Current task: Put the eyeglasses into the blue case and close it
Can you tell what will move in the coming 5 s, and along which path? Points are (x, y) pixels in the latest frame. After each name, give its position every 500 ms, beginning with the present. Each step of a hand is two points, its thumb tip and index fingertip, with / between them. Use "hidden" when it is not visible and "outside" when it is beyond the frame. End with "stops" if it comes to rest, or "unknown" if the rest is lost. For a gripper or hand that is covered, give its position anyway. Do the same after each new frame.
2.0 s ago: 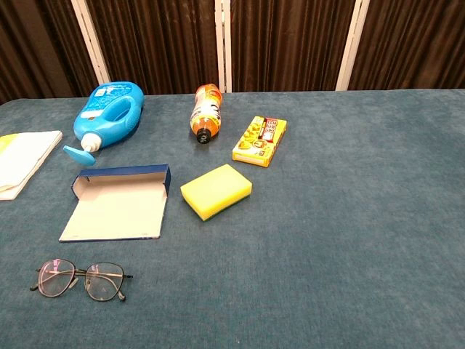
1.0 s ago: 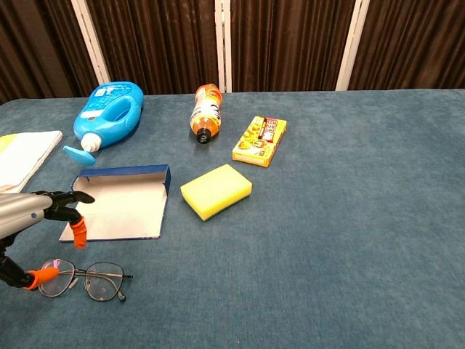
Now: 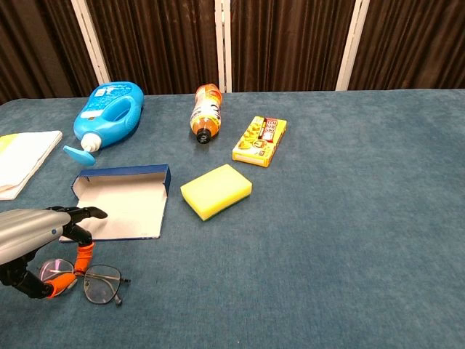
black-framed eyeglasses: (81, 281) (79, 262) (99, 204) (113, 193) (121, 193) (124, 194) (124, 194) (124, 194) (125, 188) (124, 182) (122, 179)
robot hand: (74, 276)/(79, 272) (74, 253)/(78, 252) (92, 196)/(97, 195) (108, 187)/(112, 185) (113, 191)/(121, 163) (108, 202)/(125, 145) (97, 214)/(120, 177) (97, 222)/(123, 194) (102, 215)/(126, 189) (101, 205)/(123, 180) (95, 209)/(119, 176)

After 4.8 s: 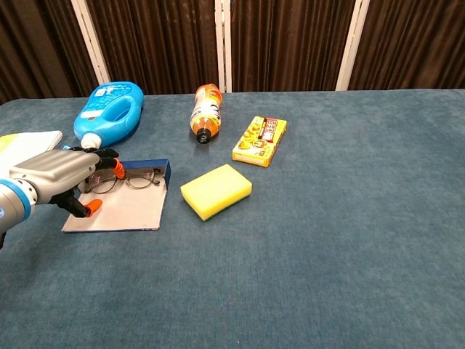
black-framed eyeglasses: (122, 179) (122, 179) (122, 180) (122, 180) (123, 178) (124, 177) (129, 169) (129, 167) (122, 186) (113, 206) (100, 220)
blue glasses case: (118, 196) (118, 196) (118, 196) (118, 196) (119, 194) (120, 193) (125, 176) (128, 172) (121, 187) (110, 203) (100, 216)
robot hand: (100, 201)/(121, 177) (87, 220)/(115, 174) (96, 231)/(122, 181) (103, 233)/(126, 185) (106, 233)/(125, 188) (106, 231)/(126, 190) (104, 199)/(124, 186) (108, 185)/(121, 180) (100, 188)/(113, 182) (90, 192)/(102, 185) (84, 197)/(98, 190)

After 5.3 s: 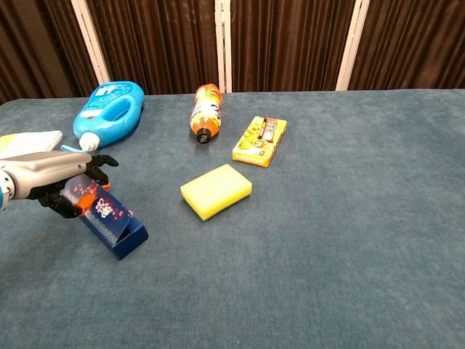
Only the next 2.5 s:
robot hand: (94, 196)/(108, 188) (89, 195)/(120, 131) (73, 238)/(121, 172) (92, 239)/(115, 205) (86, 233)/(129, 180) (0, 116)/(36, 52)

